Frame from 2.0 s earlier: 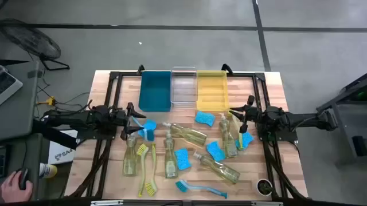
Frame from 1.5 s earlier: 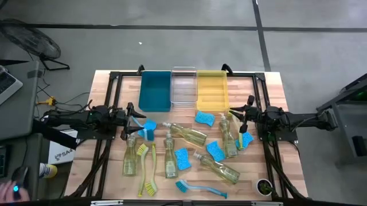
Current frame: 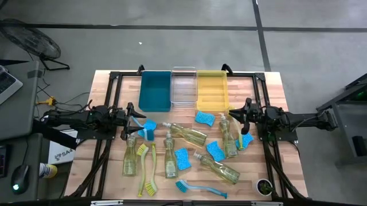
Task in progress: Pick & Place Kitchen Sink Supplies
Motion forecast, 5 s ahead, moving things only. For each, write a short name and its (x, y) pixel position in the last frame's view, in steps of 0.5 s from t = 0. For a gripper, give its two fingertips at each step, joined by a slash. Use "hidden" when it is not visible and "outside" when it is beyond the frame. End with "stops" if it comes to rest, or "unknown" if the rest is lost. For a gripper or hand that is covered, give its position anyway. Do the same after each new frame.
robot's right gripper: (228, 113)/(228, 112) (228, 116)/(228, 114) (229, 110)/(230, 107) (231, 107)/(234, 104) (234, 113)/(240, 111) (233, 123)/(240, 121) (234, 123)/(241, 121) (234, 121)/(240, 119) (233, 123)/(239, 121) stops

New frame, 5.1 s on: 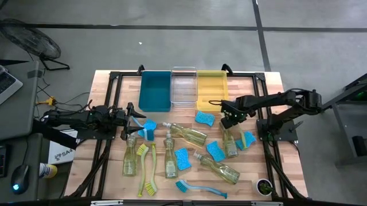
yellow-green dish brush: (237, 125) (239, 123) (228, 102) (218, 85) (213, 81) (214, 85) (214, 86) (211, 84) (214, 84) stops
robot's right gripper: (235, 122)/(236, 122) (238, 122)/(240, 121) (229, 103)/(230, 102) (213, 80)/(214, 79) (209, 80)/(210, 79) (212, 84)/(213, 83) (212, 85)/(214, 83) (211, 86)/(215, 83) (214, 86)/(218, 83) (210, 82)/(214, 79) (210, 82)/(214, 79)

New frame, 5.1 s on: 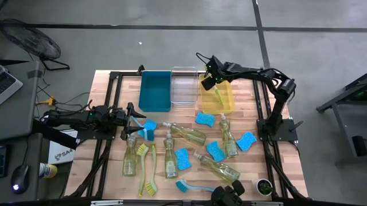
yellow-green dish brush: (214, 87) (214, 84) (214, 82) (214, 79) (215, 88) (215, 90) (214, 92) stops
robot's right gripper: (210, 81)/(214, 79) (211, 80)/(213, 79) (210, 80)/(211, 80) (212, 79)/(212, 79) (211, 86)/(212, 86) (211, 88)/(213, 87) (213, 89)/(215, 88) (223, 95)/(225, 93) (226, 99)/(229, 96) (237, 118)/(239, 116) (242, 135)/(248, 133)

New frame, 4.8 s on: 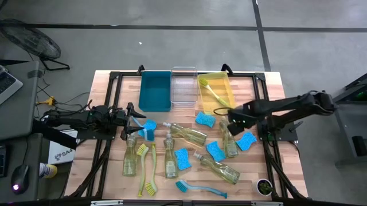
blue sponge: (246, 141) (246, 141) (246, 141) (246, 141) (247, 140) (246, 137) (235, 122) (213, 98) (193, 86) (190, 87) (192, 89)
robot's right gripper: (240, 130)/(245, 127) (242, 137)/(249, 135) (242, 139)/(249, 137) (245, 138)/(247, 138) (246, 137)/(246, 137) (246, 134)/(246, 134) (238, 119)/(238, 119) (209, 92)/(210, 92) (189, 83)/(189, 83) (188, 85)/(188, 84) (190, 87)/(190, 87)

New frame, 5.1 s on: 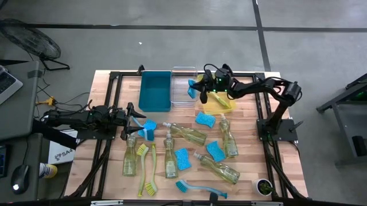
blue sponge: (192, 89) (194, 89) (193, 90) (189, 92) (188, 93) stops
robot's right gripper: (191, 86)/(191, 86) (192, 87)/(192, 86) (192, 89)/(193, 87) (192, 90)/(194, 87) (193, 86)/(194, 83) (198, 98)/(199, 95) (205, 114)/(206, 111) (208, 122)/(209, 117) (211, 127)/(212, 120) (210, 129)/(210, 122) (210, 128)/(211, 125)

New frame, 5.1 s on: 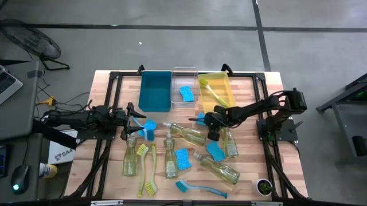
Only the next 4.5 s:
blue sponge: (205, 120) (199, 115) (192, 111) (189, 101) (190, 88) (189, 88) (190, 87) (191, 88) (191, 90) (189, 92)
robot's right gripper: (210, 127)/(211, 125) (207, 124)/(207, 124) (197, 119)/(197, 119) (189, 100)/(189, 100) (191, 92)/(191, 92) (189, 94)/(189, 94) (191, 93)/(191, 93) stops

